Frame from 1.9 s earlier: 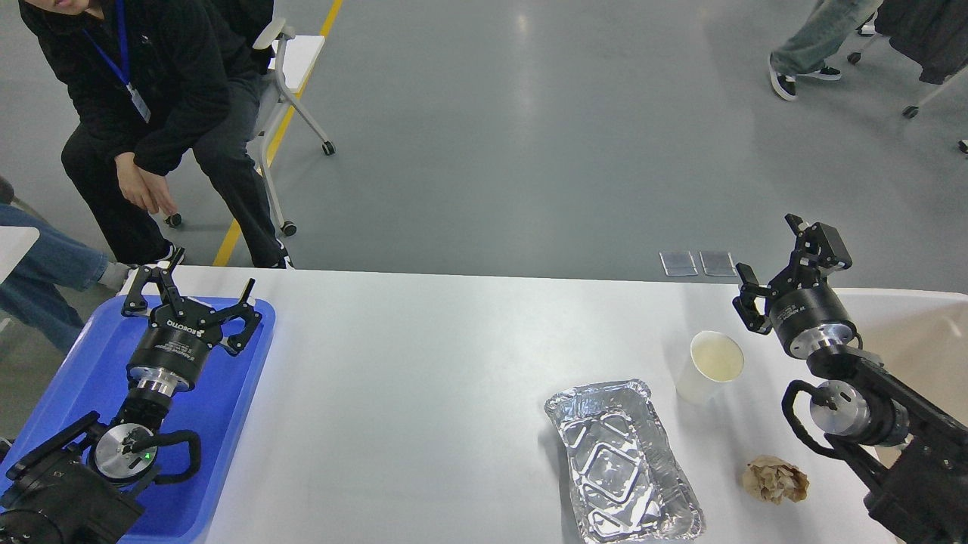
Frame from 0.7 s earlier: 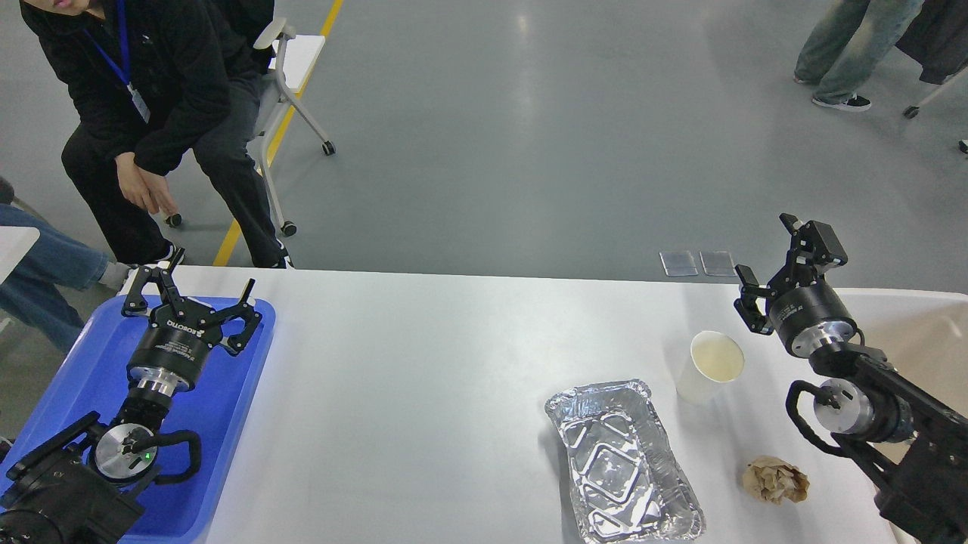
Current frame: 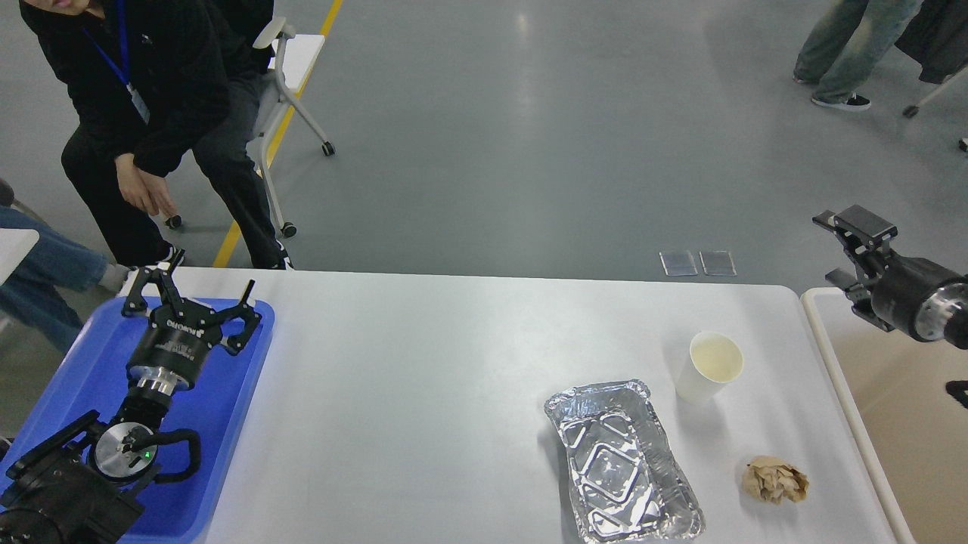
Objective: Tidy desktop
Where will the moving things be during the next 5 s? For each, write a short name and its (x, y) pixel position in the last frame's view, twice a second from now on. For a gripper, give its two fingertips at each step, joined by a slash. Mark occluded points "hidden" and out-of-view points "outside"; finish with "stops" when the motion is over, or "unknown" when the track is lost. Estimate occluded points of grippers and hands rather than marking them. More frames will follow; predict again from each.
robot's right gripper: (826, 206)/(834, 258) (827, 218)/(859, 266) (801, 222)/(863, 256) (731, 225)/(801, 246) (736, 217)/(818, 228) (708, 269)/(785, 281) (680, 293)/(749, 299) (666, 327)/(728, 329) (679, 331)/(739, 334) (699, 338)/(758, 345) (705, 354)/(749, 359)

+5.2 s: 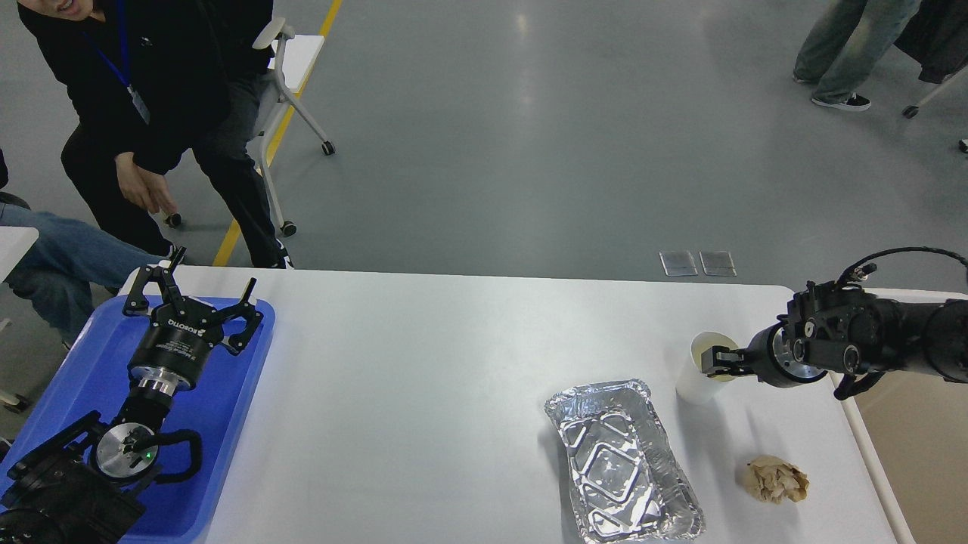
white paper cup: (708, 367) (714, 352) (721, 333) (729, 312) (761, 261) (809, 230) (914, 251) hidden hidden (960, 397) (952, 397)
robot's right gripper: (716, 360)/(734, 362) (727, 360)/(727, 360) (728, 338)/(728, 338) (737, 303)/(737, 303) (765, 236)/(765, 236) (801, 205)/(801, 205) (941, 240)/(941, 240) outside outside outside outside

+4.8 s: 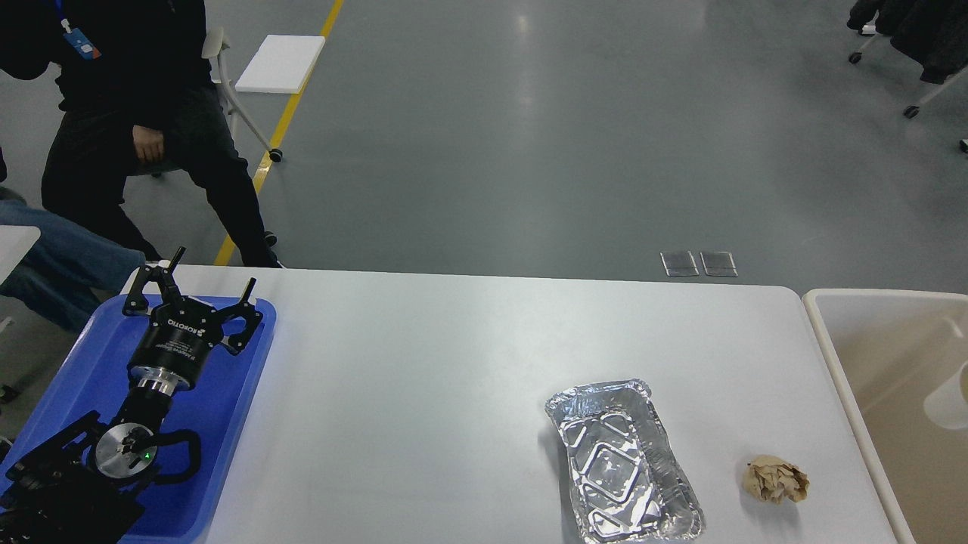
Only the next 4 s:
white paper cup: (953, 399) (950, 393) (915, 446) hidden hidden hidden hidden hidden hidden
robot's right gripper: outside outside (966, 362)/outside outside outside (873, 240)/(937, 267) (770, 217)/(838, 227) (681, 233)/(752, 230) (648, 236)/(721, 235)

